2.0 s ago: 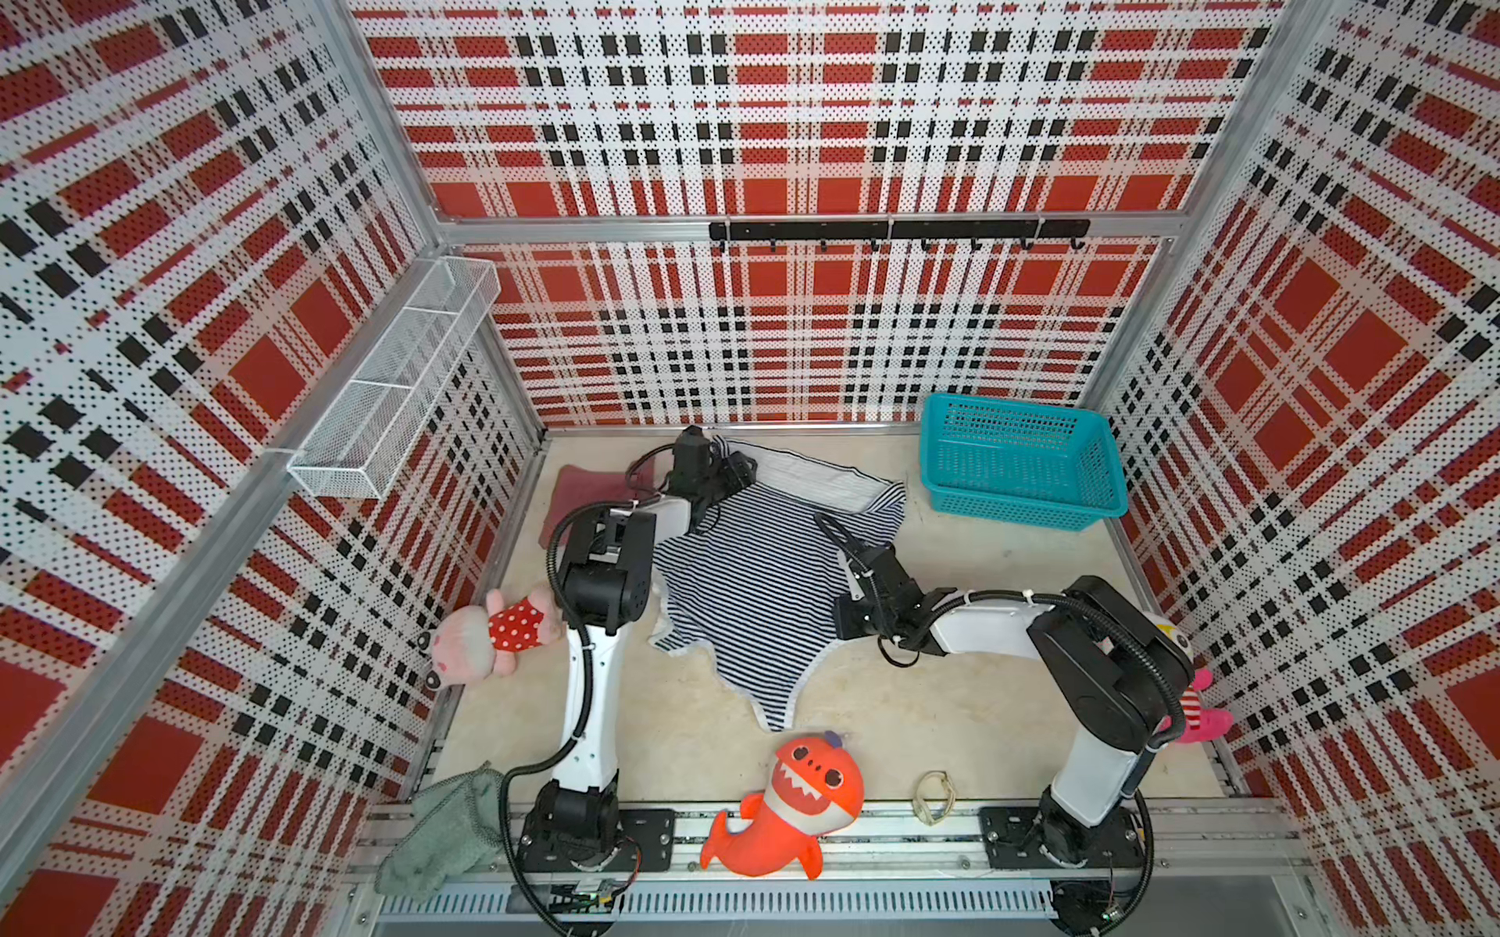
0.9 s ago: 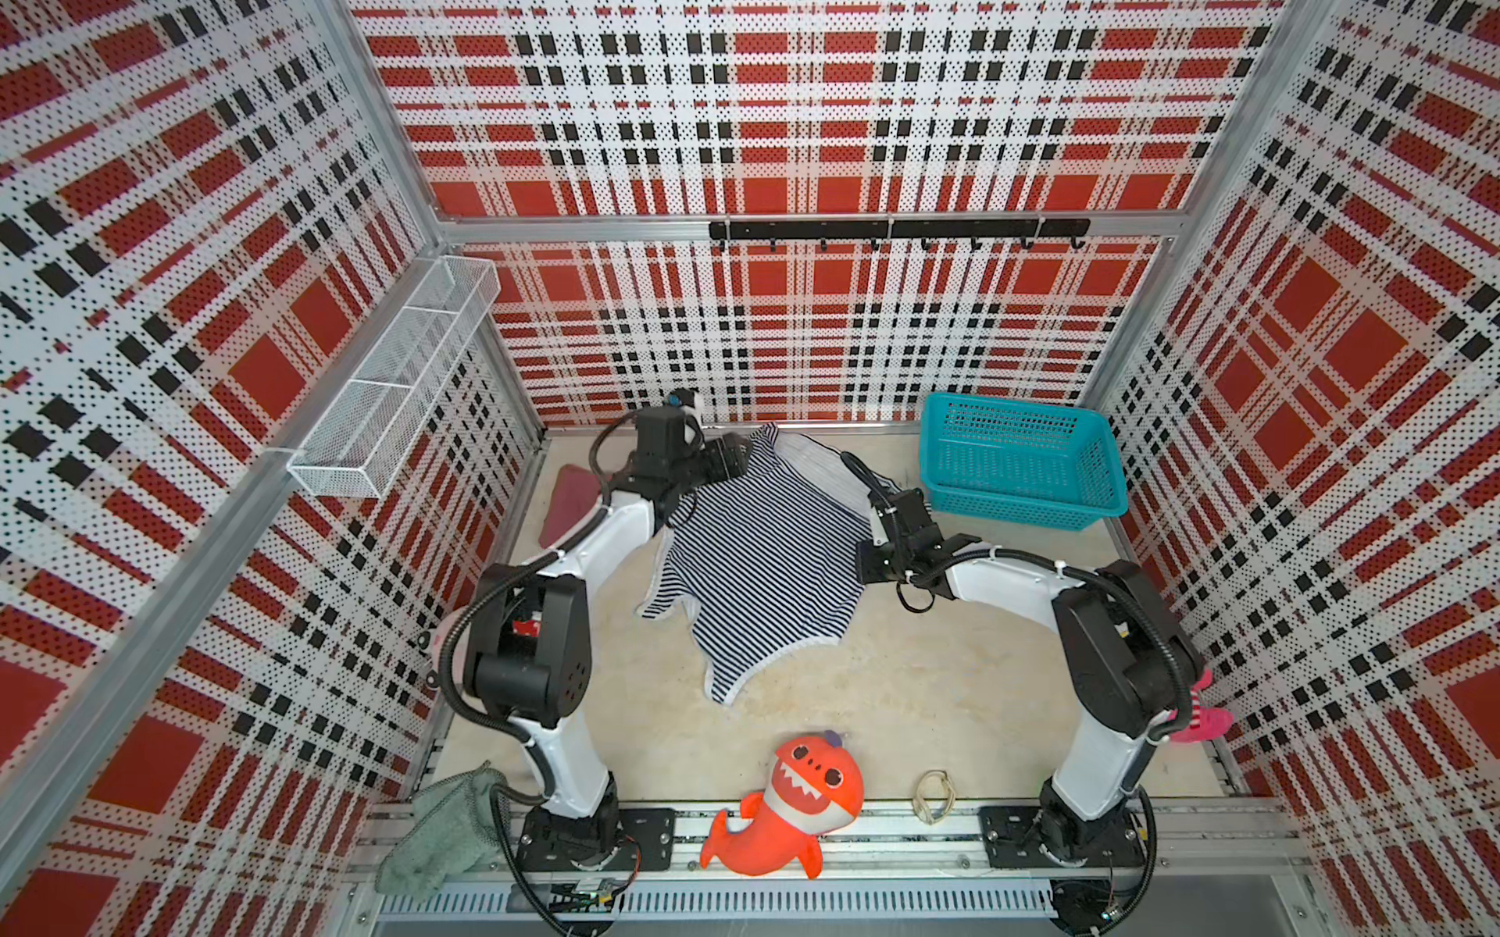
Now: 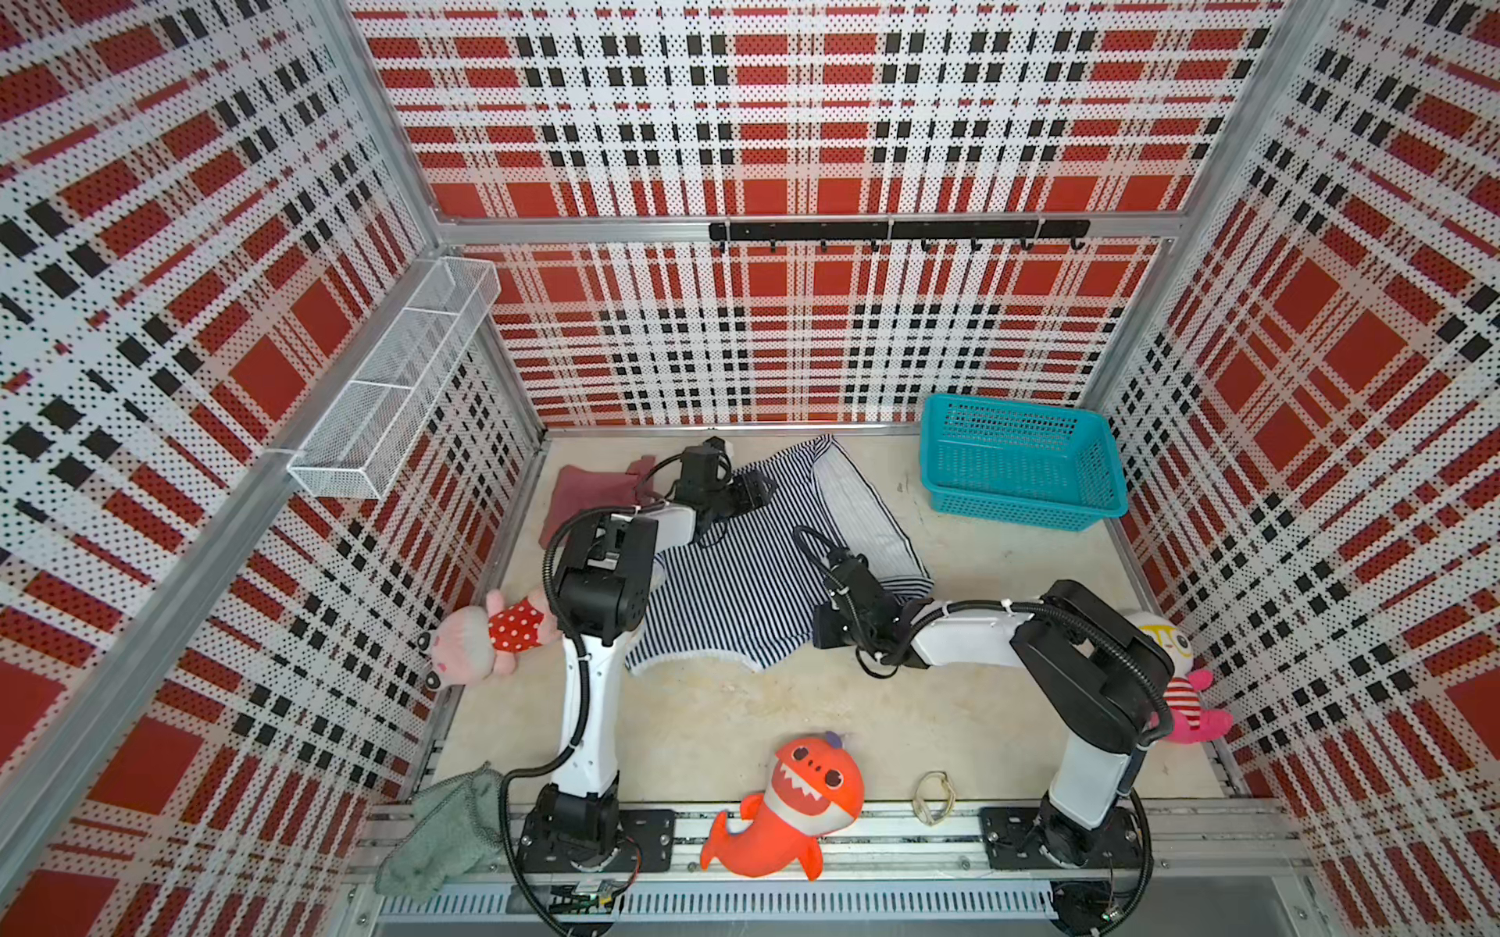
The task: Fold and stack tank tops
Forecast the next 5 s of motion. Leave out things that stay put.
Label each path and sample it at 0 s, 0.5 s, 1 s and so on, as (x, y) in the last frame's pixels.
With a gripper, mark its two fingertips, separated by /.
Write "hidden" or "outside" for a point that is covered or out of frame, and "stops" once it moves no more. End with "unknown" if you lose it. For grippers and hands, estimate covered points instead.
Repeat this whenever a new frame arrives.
left gripper: (766, 480)/(771, 497) (797, 478)/(799, 494) (785, 508)/(785, 527) (779, 534)/(779, 554) (773, 555)/(773, 576) stops
right gripper: (816, 637)/(816, 623) (825, 630)/(825, 614) (860, 593)/(858, 576) (881, 621)/(877, 606) (907, 651)/(902, 635) (898, 625)/(895, 608) (867, 603)/(864, 588) (862, 601)/(860, 587) (864, 602)/(862, 590) (883, 611)/(880, 598) (904, 620)/(902, 605)

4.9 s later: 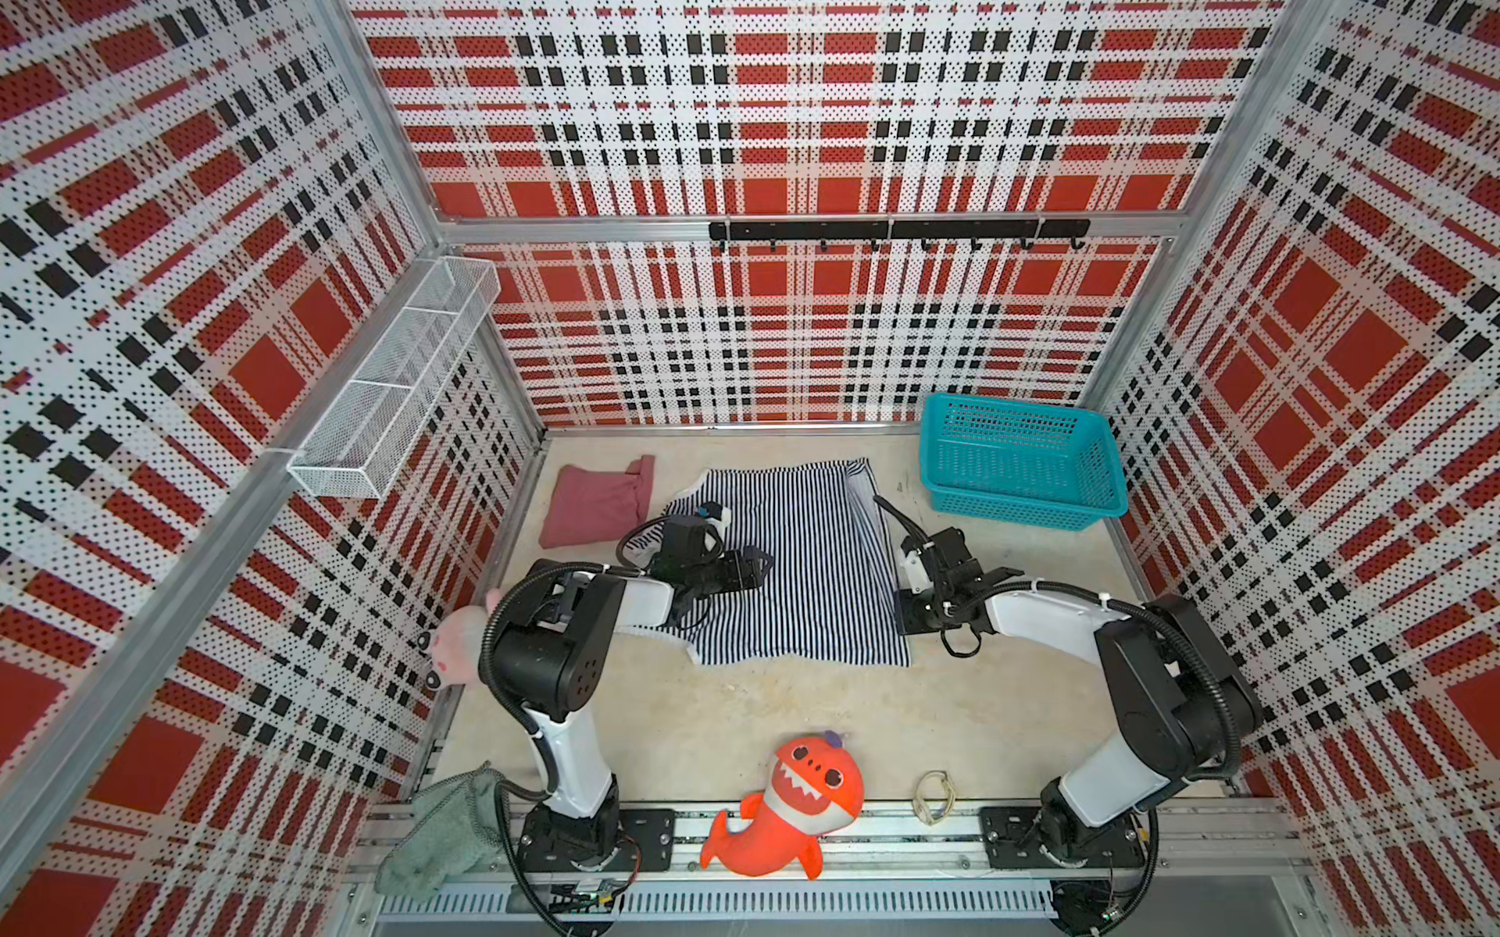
left gripper: (771, 555)/(771, 576) (768, 555)/(768, 576) (738, 574)/(740, 595) (685, 609)/(691, 628) (689, 650)/(699, 667) (691, 658)/(699, 670) (691, 660)/(697, 669) (692, 665)/(697, 672) (697, 652)/(702, 661) (703, 622)/(708, 631) (708, 603)/(712, 611)
right gripper: (902, 621)/(900, 607) (913, 612)/(912, 593) (909, 642)/(909, 621) (905, 666)/(905, 647) (903, 666)/(903, 649) (900, 665)/(900, 651) (899, 667)/(899, 656) (903, 675)/(903, 666) (910, 671)/(910, 662) (911, 635)/(911, 626) (905, 598)/(905, 589)

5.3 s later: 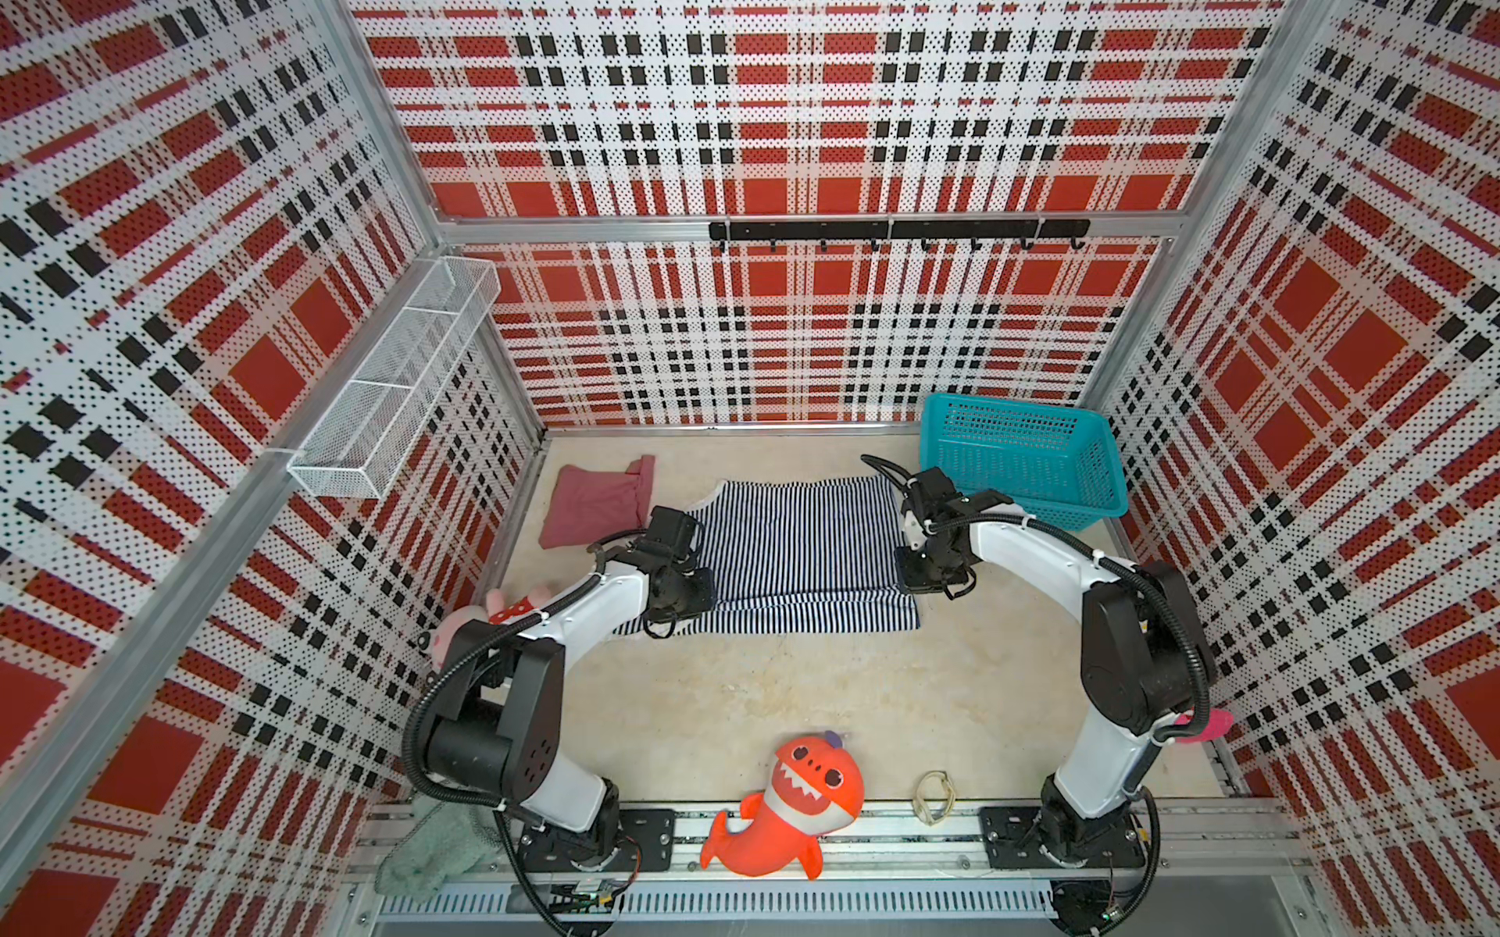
black-and-white striped tank top: (785, 560) (783, 558) (783, 558) (783, 558) (783, 558) (783, 558) (781, 573) (771, 588) stops
left gripper: (710, 595)/(715, 602) (713, 573)/(717, 581) (720, 570)/(724, 583) (730, 571)/(735, 584) (730, 566)/(734, 578) (735, 582)/(740, 594) (724, 610)/(729, 623) (716, 549)/(721, 565) (718, 494)/(721, 513) stops
right gripper: (900, 583)/(900, 574) (897, 566)/(897, 555) (894, 570)/(892, 556) (889, 577)/(886, 563) (881, 574)/(878, 560) (873, 597)/(870, 583) (907, 640)/(906, 623) (906, 602)/(906, 583) (883, 522)/(883, 504) (870, 501)/(870, 483) (860, 504)/(860, 490)

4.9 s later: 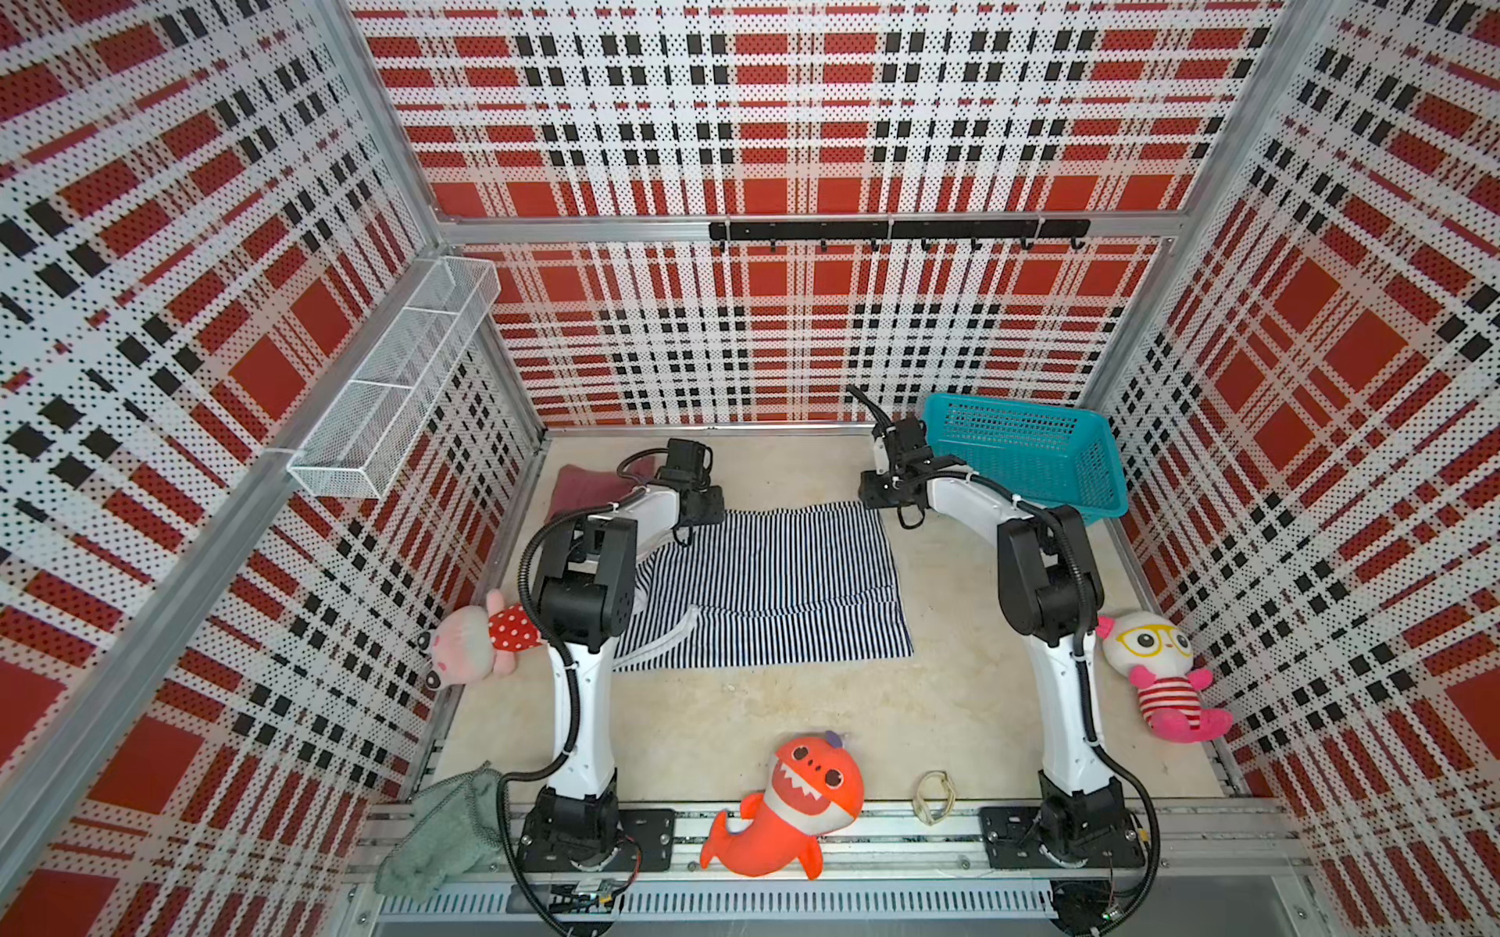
left gripper: (720, 504)/(722, 518) (723, 508)/(725, 518) (731, 508)/(734, 518) (723, 536)/(727, 546) (715, 565)/(720, 574) (708, 595)/(712, 607) (722, 565)/(727, 581) (724, 614)/(729, 628) (728, 557)/(733, 573) (715, 583)/(720, 597) (696, 583)/(698, 597)
right gripper: (860, 504)/(860, 487) (861, 505)/(861, 496) (865, 508)/(865, 499) (881, 543)/(881, 534) (898, 579)/(898, 569) (900, 602)/(898, 590) (881, 569)/(879, 550) (881, 609)/(879, 593) (862, 572)/(861, 554) (827, 579)/(827, 562) (907, 595)/(907, 576)

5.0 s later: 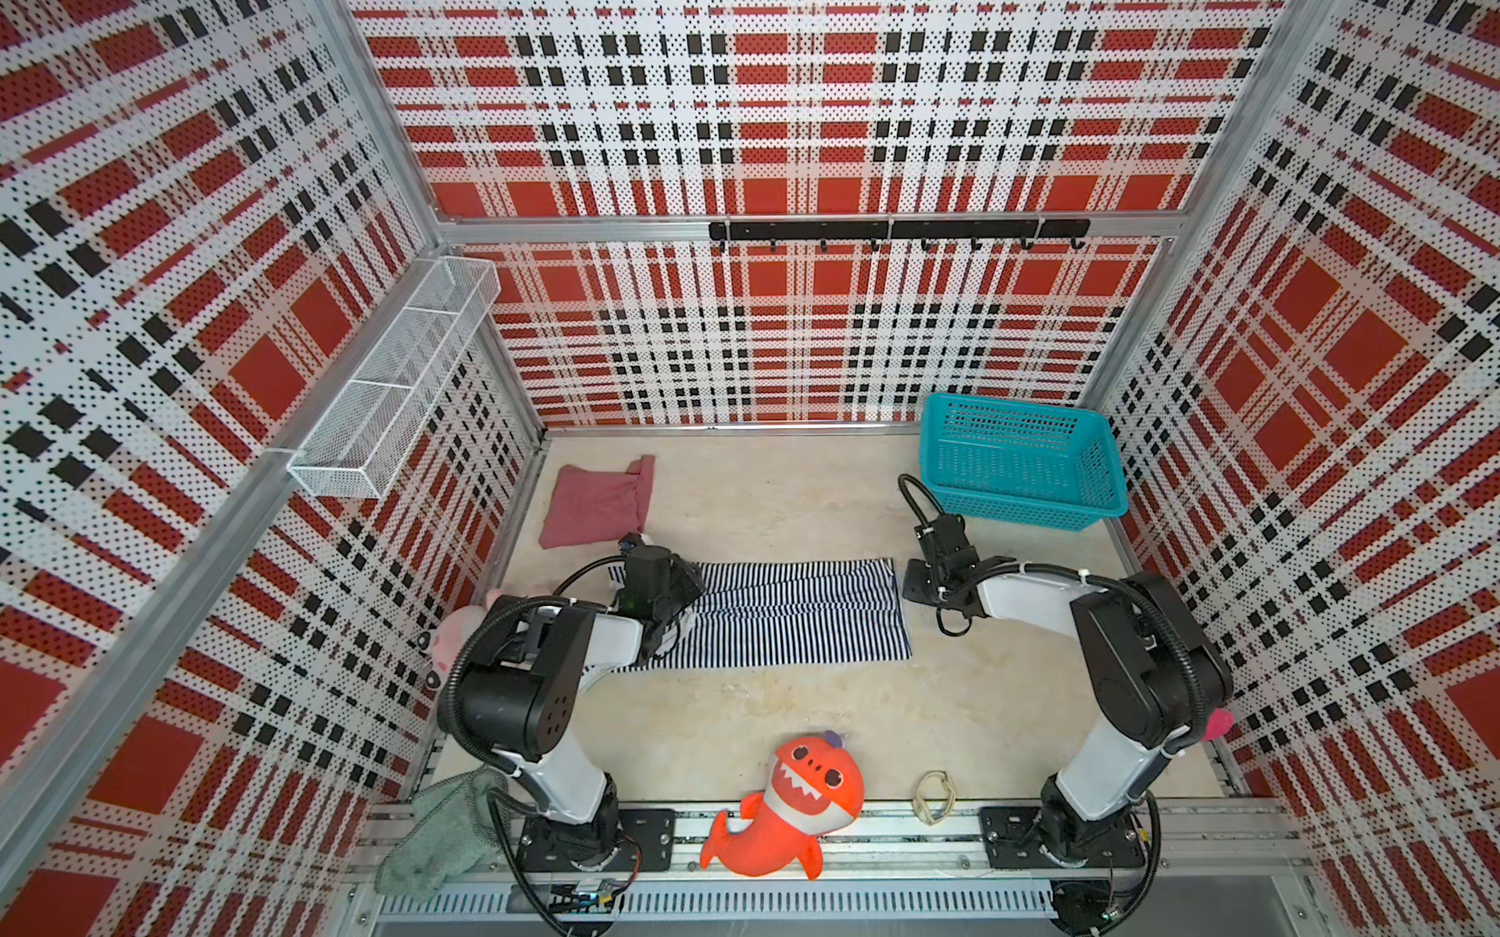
black-and-white striped tank top: (766, 614) (766, 614) (767, 614) (769, 614) (769, 614) (773, 608) (787, 589) (806, 572) (806, 572) (798, 577) (792, 581)
left gripper: (696, 583)/(698, 597) (695, 583)/(697, 597) (693, 582)/(695, 596) (703, 580)/(705, 594) (725, 585)/(727, 599) (731, 582)/(734, 596) (770, 532)/(772, 547) (799, 506)/(802, 524) (762, 543)/(766, 563) (745, 549)/(750, 570) (749, 572)/(753, 594)
right gripper: (907, 595)/(907, 576) (841, 567)/(841, 549) (860, 586)/(860, 569) (892, 589)/(892, 572) (875, 603)/(875, 587) (883, 619)/(883, 605) (876, 649)/(875, 635) (856, 670)/(854, 655) (857, 643)/(857, 626) (837, 651)/(835, 633) (847, 662)/(844, 642)

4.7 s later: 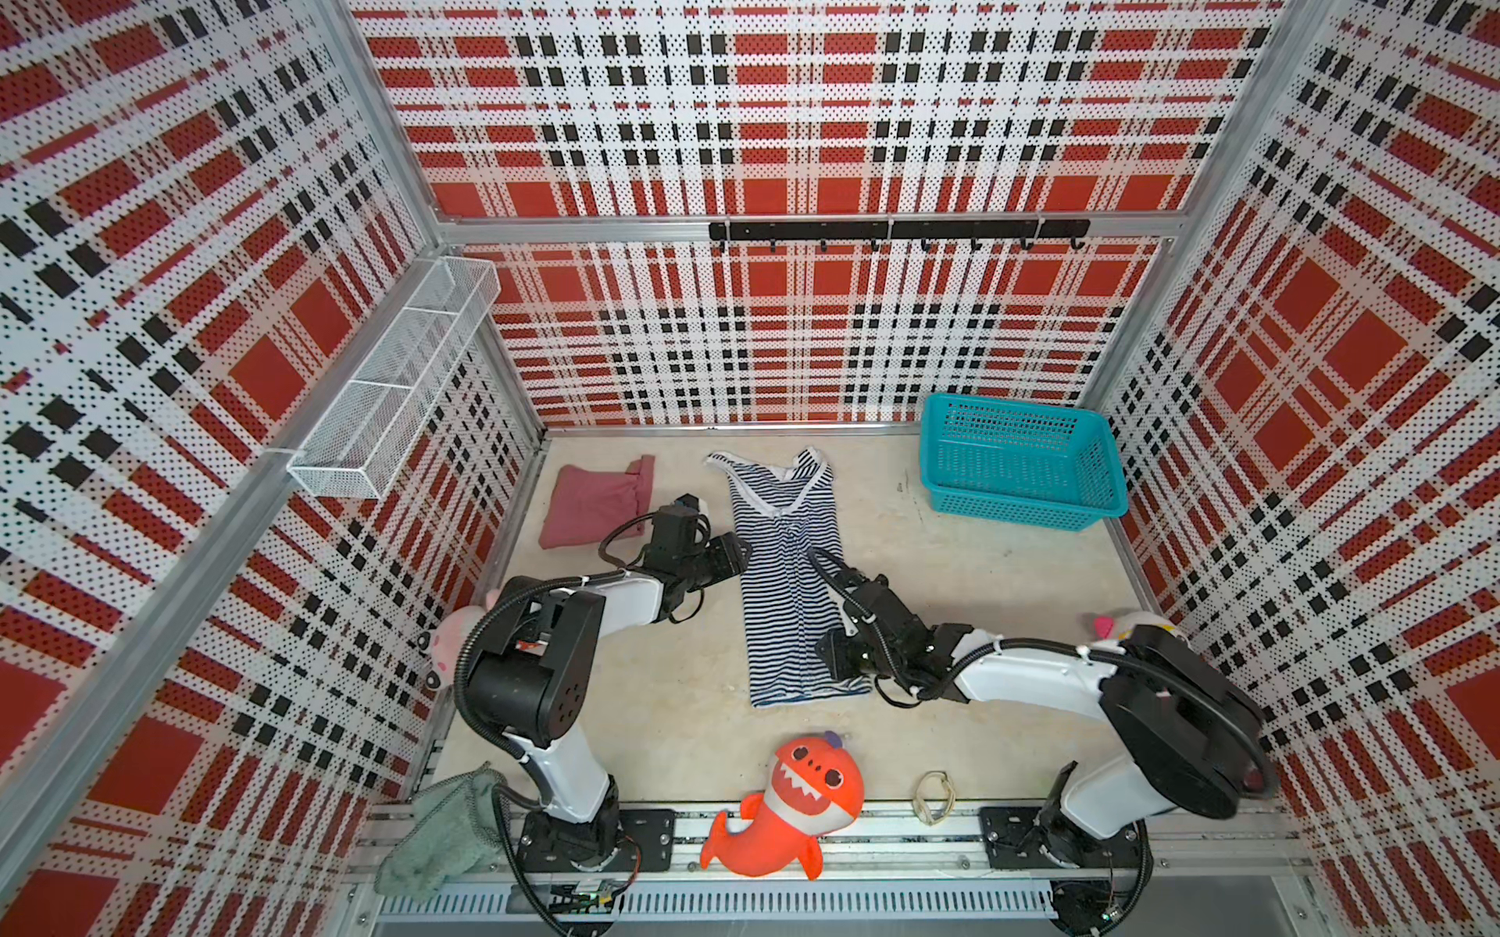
black-and-white striped tank top: (792, 581) (792, 581) (792, 581) (792, 581) (792, 581) (794, 581) (795, 581) (792, 557) (792, 546) (791, 532) (790, 520)
left gripper: (743, 543)/(748, 565) (752, 590)/(757, 614) (746, 632)/(752, 656) (748, 670)/(753, 690) (750, 688)/(755, 701) (746, 691)/(749, 699) (743, 687)/(746, 694) (745, 626)/(747, 633) (747, 565)/(750, 572) (741, 524)/(743, 536) (746, 501)/(748, 519)
right gripper: (823, 663)/(820, 647) (862, 661)/(860, 640) (859, 682)/(857, 663) (872, 686)/(871, 669) (863, 688)/(863, 675) (868, 691)/(868, 681) (870, 687)/(870, 678) (857, 626)/(857, 616) (840, 567)/(840, 557) (842, 543)/(841, 529) (849, 539)/(847, 521)

